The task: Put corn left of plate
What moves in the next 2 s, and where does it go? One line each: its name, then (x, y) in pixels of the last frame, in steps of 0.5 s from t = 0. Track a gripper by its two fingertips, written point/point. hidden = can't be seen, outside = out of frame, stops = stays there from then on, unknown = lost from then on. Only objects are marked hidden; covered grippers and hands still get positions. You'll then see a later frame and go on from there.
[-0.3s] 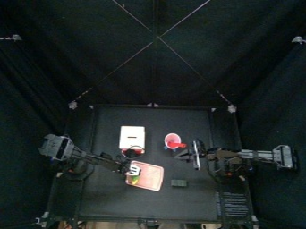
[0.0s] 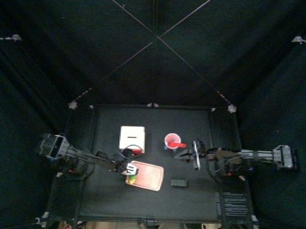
green and yellow toy corn: (132, 179) (122, 180) (117, 181) stops
left gripper: (137, 177)/(128, 176) (126, 178)/(117, 178) (122, 179)/(112, 179) (123, 179)/(112, 178) (121, 177)/(109, 177)

